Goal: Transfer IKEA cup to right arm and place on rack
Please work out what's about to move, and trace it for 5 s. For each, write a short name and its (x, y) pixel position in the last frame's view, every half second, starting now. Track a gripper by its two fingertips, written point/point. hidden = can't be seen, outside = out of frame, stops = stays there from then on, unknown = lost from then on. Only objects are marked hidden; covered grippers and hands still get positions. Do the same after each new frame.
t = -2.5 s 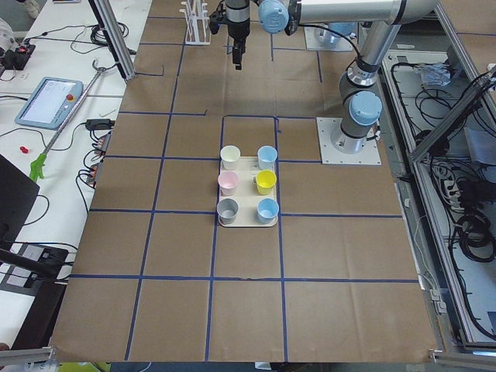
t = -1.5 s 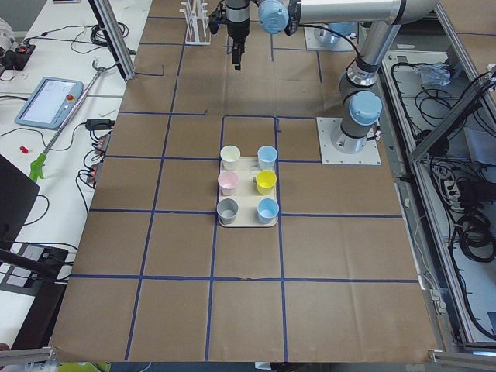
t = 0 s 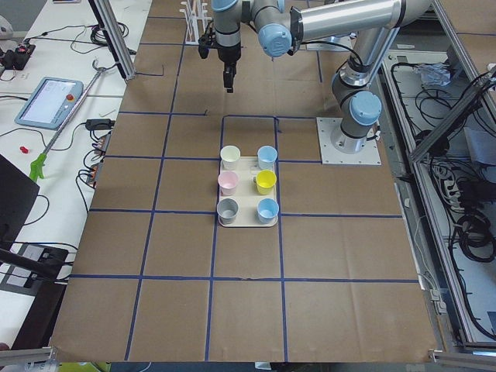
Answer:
cream white cup: (230, 157) (230, 157) (230, 157) (230, 157) (230, 157) (230, 158) (230, 158) (229, 159) (221, 142) (212, 124) (199, 103)
robot's left gripper: (229, 96)/(232, 79) (217, 113)/(220, 95) (216, 130)/(219, 112) (220, 145)/(222, 127) (227, 151)/(229, 133) (232, 157)/(234, 139) (233, 157)/(234, 142) (231, 150)/(231, 149) (222, 141)/(222, 141) (214, 115)/(214, 114) (203, 94)/(203, 94)

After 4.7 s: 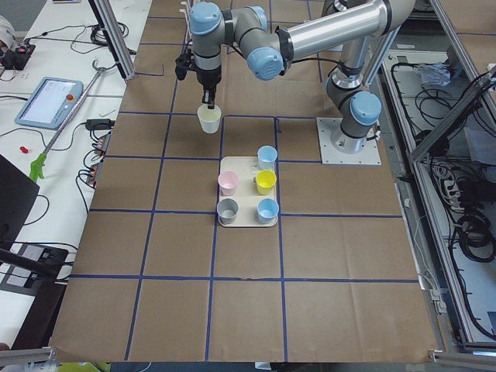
cream white cup: (209, 119) (195, 95) (185, 67) (187, 44) (199, 35) (208, 31) (210, 29) (212, 27) stops
robot's left gripper: (212, 108)/(212, 108) (198, 86)/(198, 85) (188, 60)/(188, 60) (194, 38)/(194, 38) (208, 32)/(209, 32) (220, 30)/(220, 29) (222, 26)/(222, 26) stops
robot's right gripper: outside outside outside outside/(227, 1) outside/(224, 8) (217, 4)/(227, 21) (216, 5)/(227, 23) (212, 8)/(223, 26) (210, 11)/(220, 28) stops

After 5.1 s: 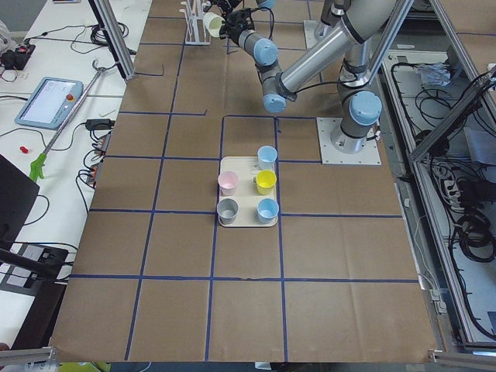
cream white cup: (214, 25) (214, 25) (214, 25) (214, 25) (214, 25) (209, 20) (202, 13) (195, 5) hidden hidden (181, 1)
robot's left gripper: (224, 23)/(224, 23) (224, 23)/(224, 23) (223, 23)/(224, 23) (223, 23)/(223, 22) (217, 25)/(228, 21) (213, 29)/(229, 21) (203, 44)/(220, 33) (190, 65)/(204, 50) (181, 78)/(192, 61) (183, 80)/(191, 65) (214, 78)/(220, 63)
robot's right gripper: (206, 13)/(217, 30) (205, 15)/(216, 32) (205, 18)/(215, 33) (205, 20)/(214, 32) (205, 20)/(214, 32) (205, 19)/(213, 32) (196, 10)/(204, 23) outside/(191, 5) outside outside outside

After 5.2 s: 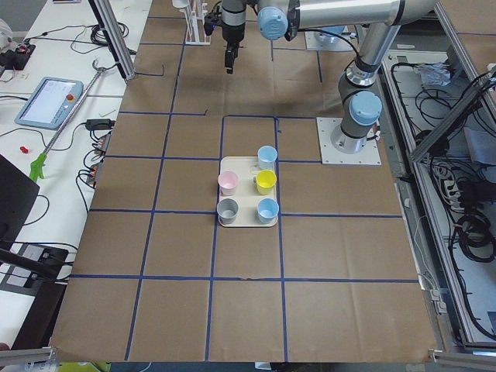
cream white cup: (181, 1) (181, 3) (182, 6) (183, 8) (183, 11) (183, 15) stops
robot's left gripper: (229, 74)/(234, 59) (241, 70)/(245, 55) (254, 91)/(258, 75) (273, 129)/(276, 111) (274, 145)/(276, 126) (269, 148)/(271, 130) (264, 152)/(266, 134) (263, 157)/(264, 140) (263, 157)/(265, 141) (264, 151)/(264, 149) (265, 144)/(265, 143)
robot's right gripper: outside (176, 0)/outside (177, 2)/outside (178, 3)/outside (178, 0)/outside outside outside outside outside outside outside

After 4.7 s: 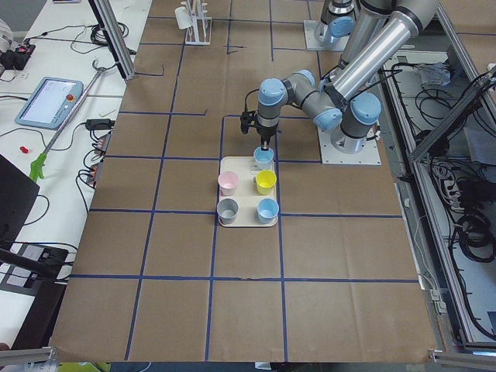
light blue cup: (263, 158) (264, 149) (252, 136) (229, 120) (210, 102) (205, 77) (201, 52) (199, 34) (205, 30) (211, 26) (215, 23)
robot's left gripper: (264, 150)/(264, 149) (265, 138)/(265, 137) (259, 121)/(259, 121) (229, 110)/(229, 109) (200, 73)/(200, 72) (196, 41)/(197, 41) (203, 33)/(204, 33) (211, 32)/(212, 32) (218, 28)/(219, 28) (223, 22)/(223, 22) (224, 21)/(224, 21)
robot's right gripper: outside outside outside outside outside outside outside outside/(204, 2) outside/(207, 9) (204, 0)/(214, 19) (208, 4)/(219, 23)

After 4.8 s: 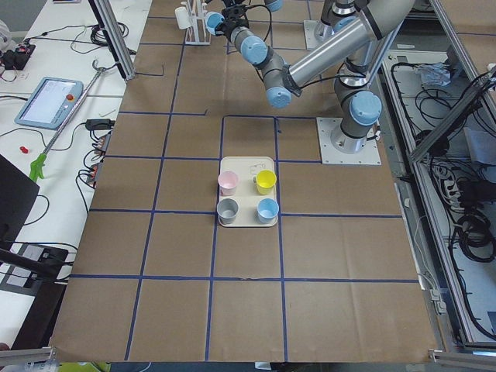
robot's right gripper: (207, 4)/(218, 23) (208, 3)/(219, 23) (209, 6)/(220, 25) (211, 8)/(222, 28) (211, 8)/(222, 28) (208, 9)/(219, 29) (205, 11)/(216, 31) (205, 12)/(215, 31) stops

